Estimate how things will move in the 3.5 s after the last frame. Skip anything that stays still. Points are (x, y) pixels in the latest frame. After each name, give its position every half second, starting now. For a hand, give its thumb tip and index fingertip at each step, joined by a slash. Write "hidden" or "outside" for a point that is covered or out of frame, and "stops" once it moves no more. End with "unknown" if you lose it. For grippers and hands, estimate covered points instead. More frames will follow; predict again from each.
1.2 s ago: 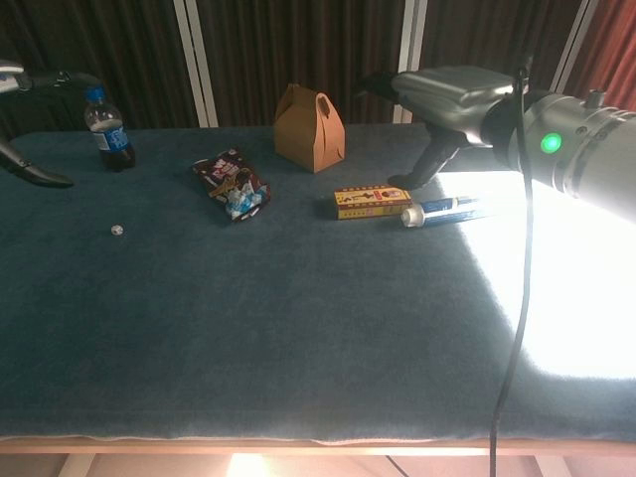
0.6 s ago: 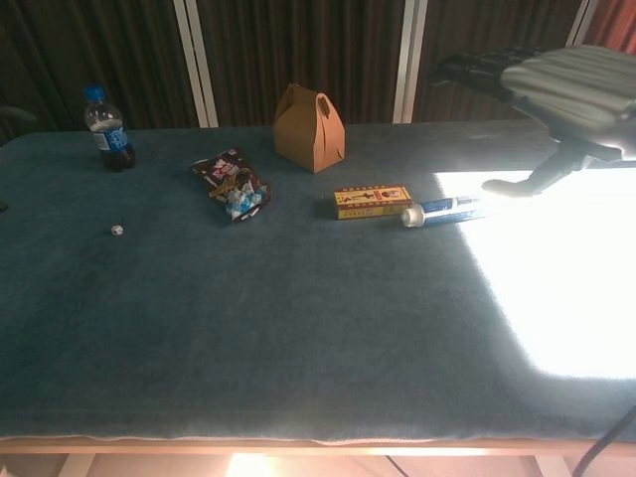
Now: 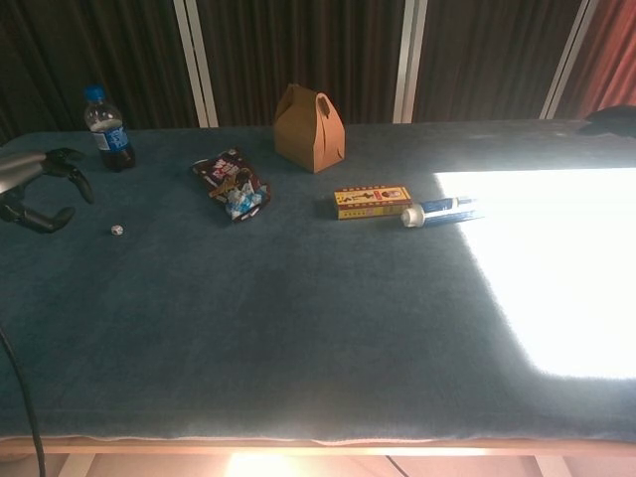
left robot hand: (72, 211)/(90, 201) (87, 220)/(108, 207) (95, 232)/(116, 217) (92, 240)/(116, 225) (91, 243)/(115, 230) (95, 258)/(122, 237) outside outside
right robot hand: (634, 225)/(579, 131) (630, 241)/(565, 151) (627, 250)/(561, 163) (630, 253)/(565, 168) (634, 255)/(567, 170) (634, 260)/(575, 174) outside outside

